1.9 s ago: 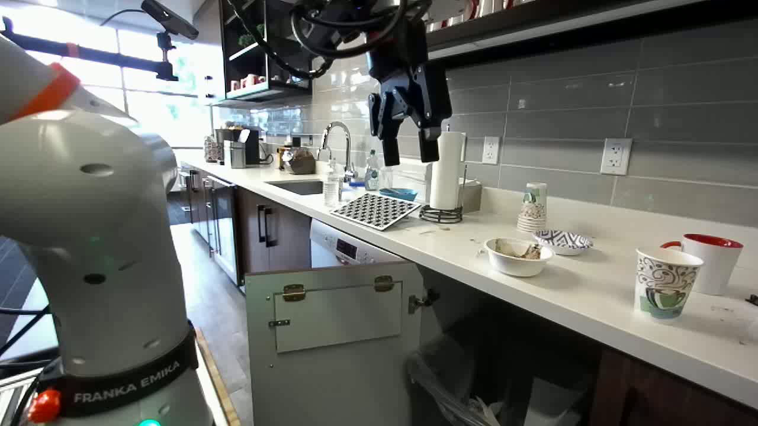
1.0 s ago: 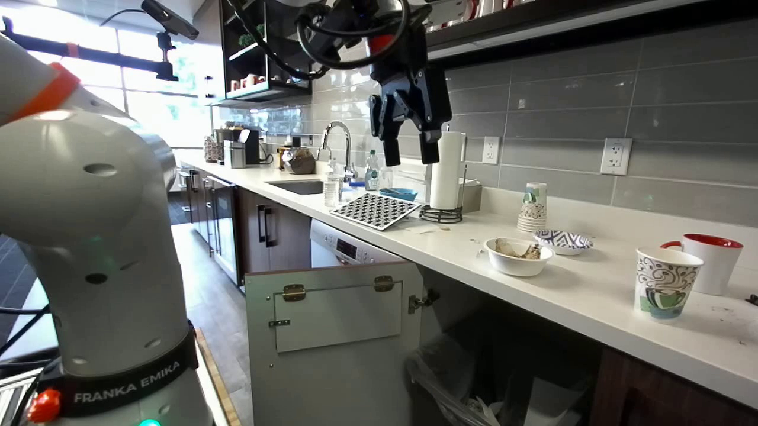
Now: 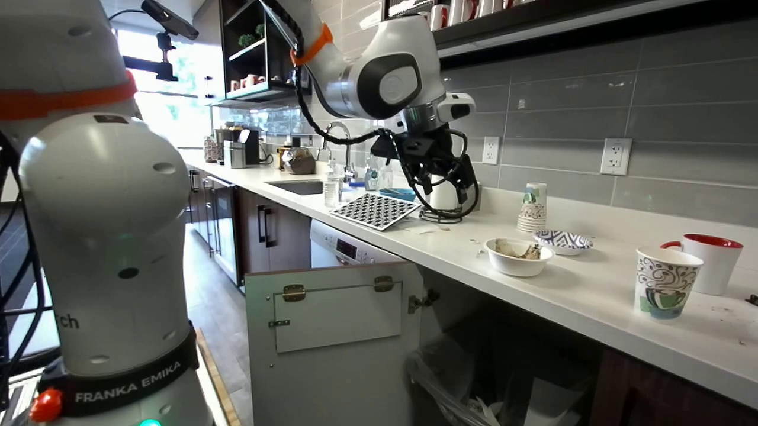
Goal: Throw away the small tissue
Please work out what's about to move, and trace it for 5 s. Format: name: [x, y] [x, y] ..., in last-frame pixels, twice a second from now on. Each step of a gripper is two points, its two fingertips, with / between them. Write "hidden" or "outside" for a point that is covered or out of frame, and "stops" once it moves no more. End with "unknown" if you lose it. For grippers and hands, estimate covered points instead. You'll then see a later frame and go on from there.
gripper: [462, 201]/[430, 194] [463, 194]/[431, 187] [494, 204]/[460, 197] [495, 208]/[461, 204] [480, 212]/[446, 210] [470, 215]/[438, 213] [470, 216]/[438, 216] [474, 229]/[442, 228] [485, 236]/[453, 235] [491, 244]/[460, 244] [485, 248]/[469, 247]

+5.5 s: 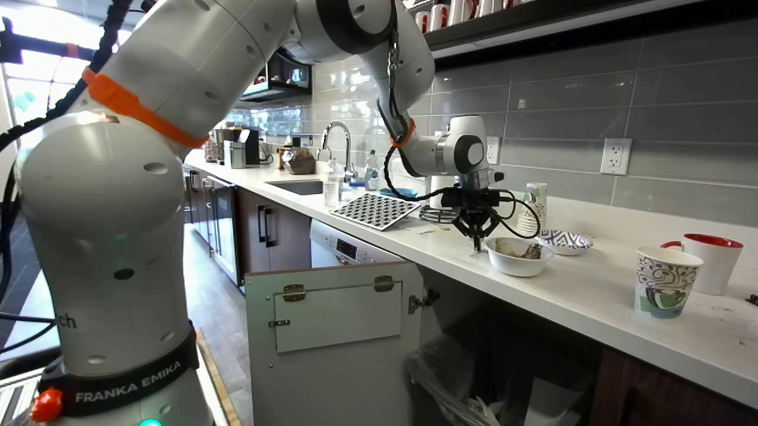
small white tissue: [476, 252] [472, 247] [450, 228] [442, 240] [434, 251] [426, 264] [415, 294] [416, 317] [419, 324] [426, 335] [436, 353]
gripper: [479, 248]/[478, 248] [475, 244]/[475, 244] [454, 224]/[454, 224] [432, 229]/[432, 229] [424, 248]/[424, 248] [432, 257]/[432, 256] [422, 286]/[422, 286] [423, 309]/[423, 309] [426, 320]/[426, 319] [426, 329]/[426, 329] [428, 349]/[428, 349]

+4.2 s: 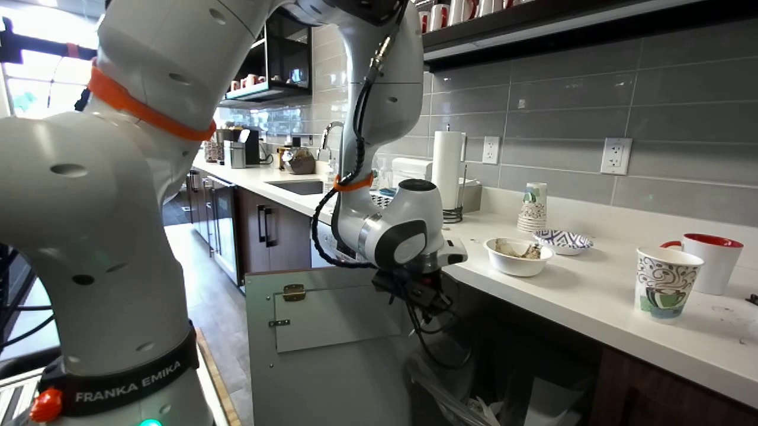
small white tissue: [419, 324] [430, 342] [440, 360] hidden hidden hidden hidden hidden hidden hidden hidden
gripper: [427, 319]/[426, 319] [425, 339]/[424, 339] [432, 354]/[432, 354] [445, 359]/[445, 359] [456, 361]/[456, 361] [464, 360]/[463, 359] [473, 367]/[462, 354] [462, 367]/[439, 344] [435, 368]/[409, 345] [416, 351]/[392, 329] [406, 319]/[381, 302]

